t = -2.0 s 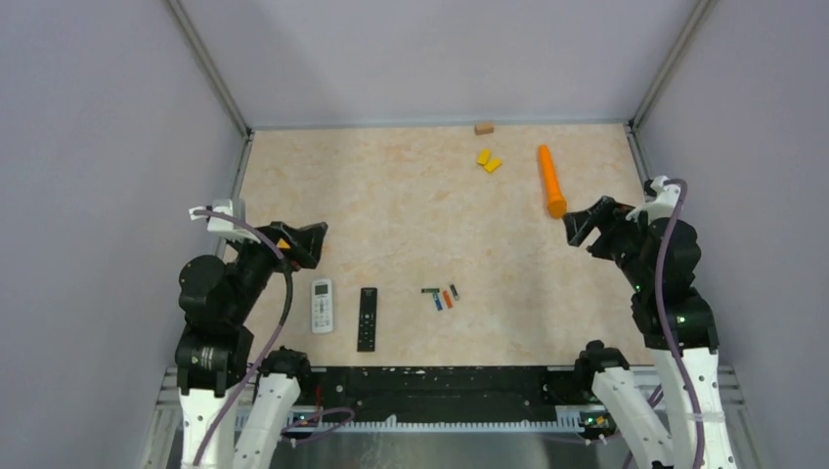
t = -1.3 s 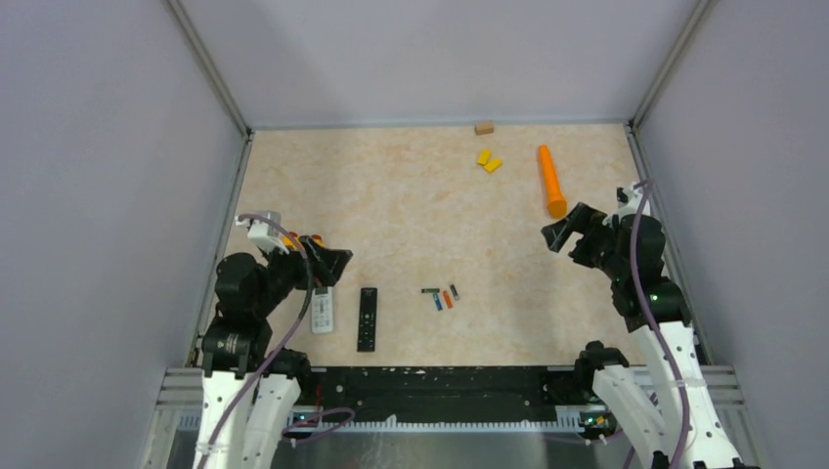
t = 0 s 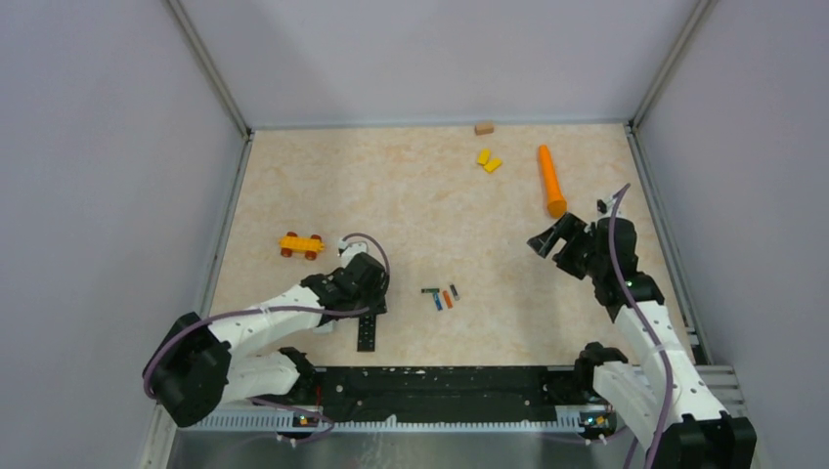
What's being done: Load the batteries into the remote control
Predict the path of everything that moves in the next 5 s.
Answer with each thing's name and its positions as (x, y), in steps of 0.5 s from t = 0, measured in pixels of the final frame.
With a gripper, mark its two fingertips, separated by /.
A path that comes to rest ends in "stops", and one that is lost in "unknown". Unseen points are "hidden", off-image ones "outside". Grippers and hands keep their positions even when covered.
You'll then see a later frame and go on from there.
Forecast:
black remote control: (367, 319) (377, 307) (405, 289) (421, 284) (428, 278) (437, 255) (442, 251) (441, 249) (439, 254) (442, 244) (438, 243)
robot's left gripper: (359, 308)/(382, 305) (363, 302)/(378, 302) (411, 269)/(424, 274) (431, 268)/(442, 275) (425, 254)/(450, 274) (420, 229)/(441, 256) (429, 245)/(438, 268) (431, 249)/(433, 253) (437, 261)/(439, 265) (443, 261)/(444, 265) (441, 255)/(443, 274)
robot's right gripper: (530, 241)/(553, 255) (527, 242)/(549, 256) (473, 254)/(492, 259) (440, 255)/(452, 260) (442, 252)/(443, 253) (455, 231)/(457, 234) (458, 245)/(459, 248) (451, 233)/(456, 241) (472, 220)/(493, 224) (458, 251)/(466, 229) (447, 250)/(447, 247)

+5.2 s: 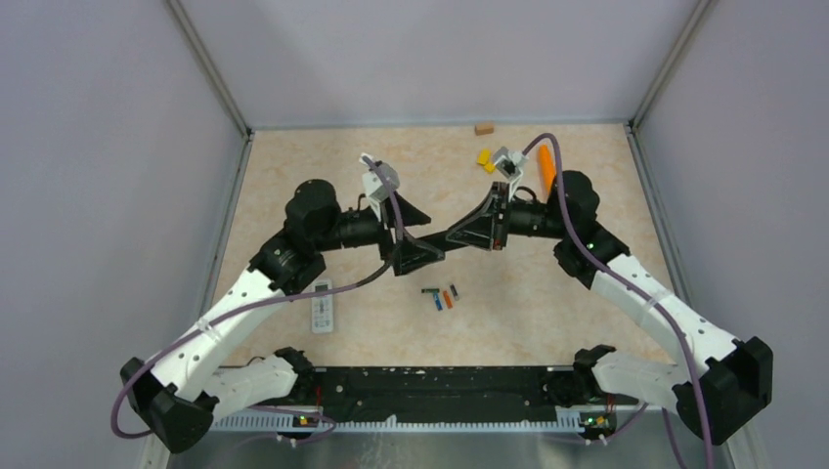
black remote control: (437, 242) (441, 223) (446, 204) (447, 192) (444, 200) (434, 196) (426, 187) (423, 187) (421, 189) stops
black battery cover: (460, 237) (465, 223) (470, 209) (472, 203) (467, 213) (458, 208) (450, 198) (447, 197) (444, 199) stops
robot's left gripper: (431, 220)/(444, 252) (418, 186)/(434, 193) (440, 176)/(441, 175) (440, 180)/(441, 180) (436, 184)/(437, 184) (429, 189)/(429, 188) (416, 173)/(417, 172) (416, 178)/(417, 178) (411, 178)/(413, 178) stops
robot's right gripper: (446, 233)/(447, 230) (467, 192)/(468, 191) (469, 184)/(469, 184) (458, 190)/(460, 191) (450, 197)/(450, 196) (447, 203)/(447, 202) (448, 188)/(452, 192) (451, 200)/(454, 204) stops

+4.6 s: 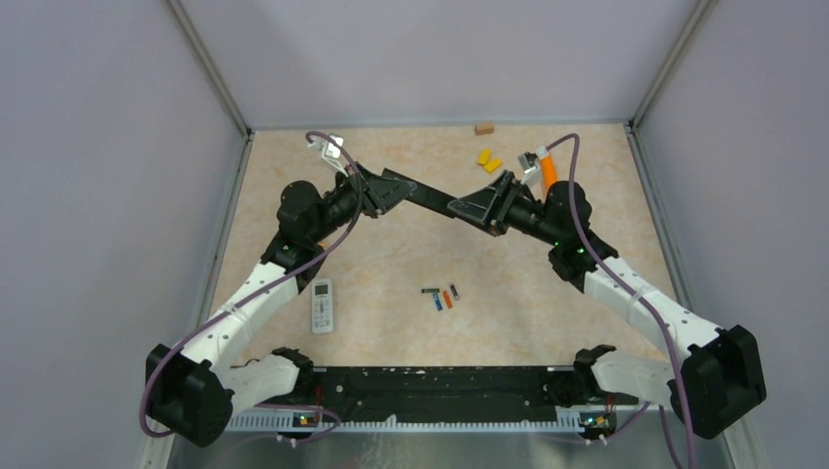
black remote control: (420, 193) (418, 193) (416, 193) (407, 196) (402, 213) (406, 229) (413, 239) (417, 250) (420, 250) (418, 237) (399, 228)
black battery cover: (442, 203) (440, 203) (438, 203) (441, 204) (457, 231) (477, 264) (491, 277) stops
robot's left gripper: (412, 183)/(414, 182) (408, 185)/(411, 184) (409, 184)/(411, 184) (405, 186)/(408, 185) (390, 206)/(394, 206) (406, 224)/(408, 226) (410, 230)/(411, 233) (415, 244)/(416, 246) (420, 243)/(420, 246) (421, 218)/(420, 221) (410, 206)/(411, 206)
robot's right gripper: (450, 203)/(457, 211) (451, 208)/(452, 209) (447, 206)/(449, 208) (446, 208)/(446, 209) (471, 229)/(471, 229) (488, 264)/(489, 265) (491, 269)/(511, 278) (443, 254)/(453, 236) (426, 265)/(428, 251) (423, 243)/(423, 242) (424, 244)/(435, 235)

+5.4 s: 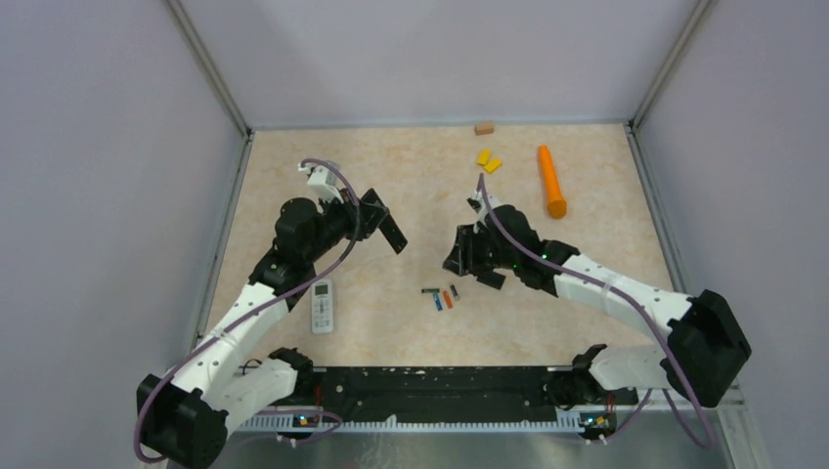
black remote control: (385, 222) (381, 222) (379, 222) (365, 226) (352, 231) (349, 231) (350, 229) (369, 221) (389, 213) (398, 209) (398, 210)
green and black battery: (430, 290) (430, 290) (430, 290) hidden hidden hidden hidden hidden (409, 222) stops
robot's left gripper: (383, 208)/(386, 208) (382, 211)/(385, 211) (379, 210)/(382, 210) (368, 210)/(371, 209) (345, 219)/(349, 217) (339, 218)/(342, 216) (342, 219)/(345, 217) (379, 206)/(382, 206) (396, 193)/(397, 192) stops
robot's right gripper: (444, 264)/(456, 262) (447, 297)/(453, 295) (444, 294)/(451, 292) (443, 292)/(453, 289) (418, 290)/(428, 278) (423, 296)/(428, 286) (424, 276)/(425, 274) (412, 219)/(414, 218) (406, 213)/(408, 212) (406, 215)/(408, 213) (406, 220)/(408, 218)

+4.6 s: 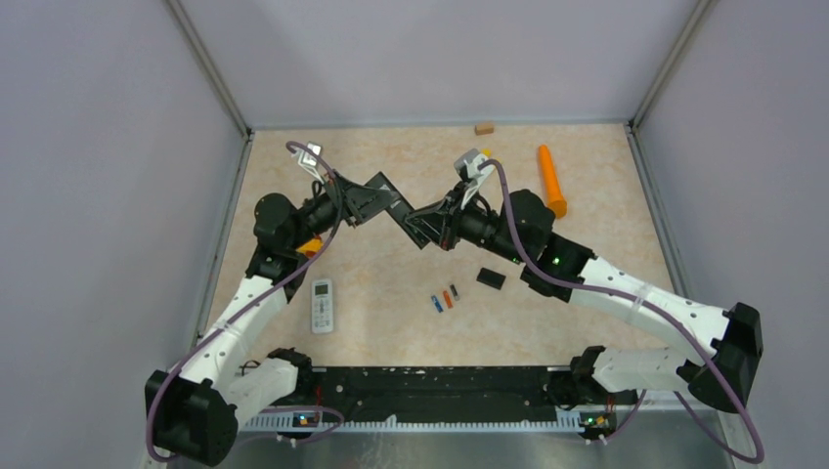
robot's right gripper: (407, 216)/(409, 214) (406, 224)/(408, 222) (407, 224)/(408, 222) (408, 218)/(412, 215) (408, 221)/(422, 208) (415, 218)/(441, 223) (407, 209)/(423, 223) (403, 207)/(416, 224) (405, 208)/(413, 219) stops

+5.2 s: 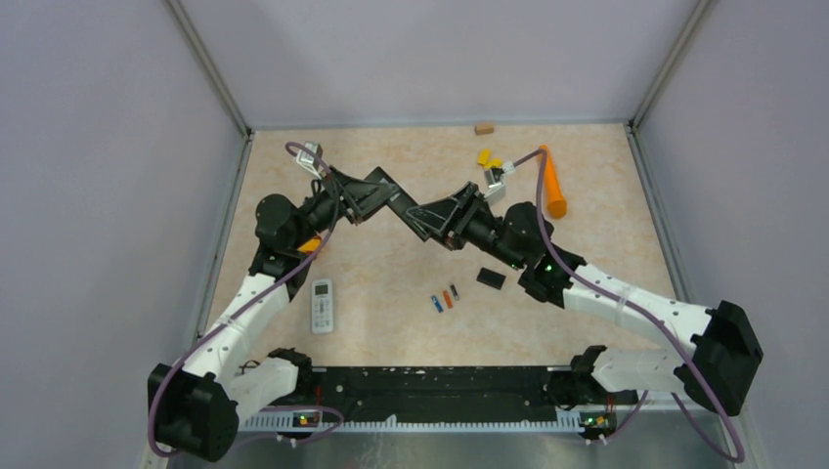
black remote control: (398, 203) (402, 213) (391, 221) (372, 223) (370, 229) (367, 233) (378, 232) (393, 231) (399, 233) (403, 237) (407, 238)
green and black battery: (413, 223) (415, 234) (405, 240) (386, 241) (383, 246) (378, 251) (389, 252) (404, 252) (410, 255) (413, 259) (416, 259)
blue battery: (437, 302) (437, 302) (437, 302) (437, 302) hidden hidden hidden (427, 260) (424, 256) (420, 246) (429, 258)
robot's left gripper: (396, 186)/(396, 185) (399, 196)/(399, 195) (392, 206)/(394, 206) (368, 210)/(370, 210) (367, 216)/(370, 215) (364, 220)/(367, 219) (372, 220)/(375, 220) (395, 215)/(396, 215) (398, 218)/(399, 219) (401, 221)/(402, 220) (405, 223)/(406, 222)
robot's right gripper: (408, 209)/(414, 219) (428, 217)/(444, 218) (443, 245)/(461, 240) (435, 285)/(445, 280) (432, 303)/(441, 298) (434, 303)/(436, 302) (435, 275)/(437, 274) (429, 261)/(430, 259) (428, 261)/(429, 258) (419, 242)/(421, 242) (433, 261)/(435, 259)

